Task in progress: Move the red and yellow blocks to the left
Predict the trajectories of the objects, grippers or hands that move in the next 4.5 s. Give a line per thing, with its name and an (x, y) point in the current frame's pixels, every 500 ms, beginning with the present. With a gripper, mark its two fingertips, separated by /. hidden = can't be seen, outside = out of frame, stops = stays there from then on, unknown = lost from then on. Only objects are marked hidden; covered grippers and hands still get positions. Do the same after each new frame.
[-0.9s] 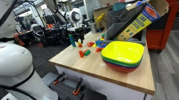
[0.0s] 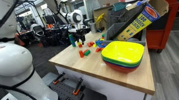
gripper: (83, 45)/(79, 43) (84, 45)/(79, 44) (84, 45)/(79, 44) (84, 44)/(79, 43) (84, 41)/(79, 40) (86, 37)/(81, 36) (86, 34)/(81, 34) (87, 30)/(81, 31) (85, 23)/(79, 24) (81, 17)/(74, 18)

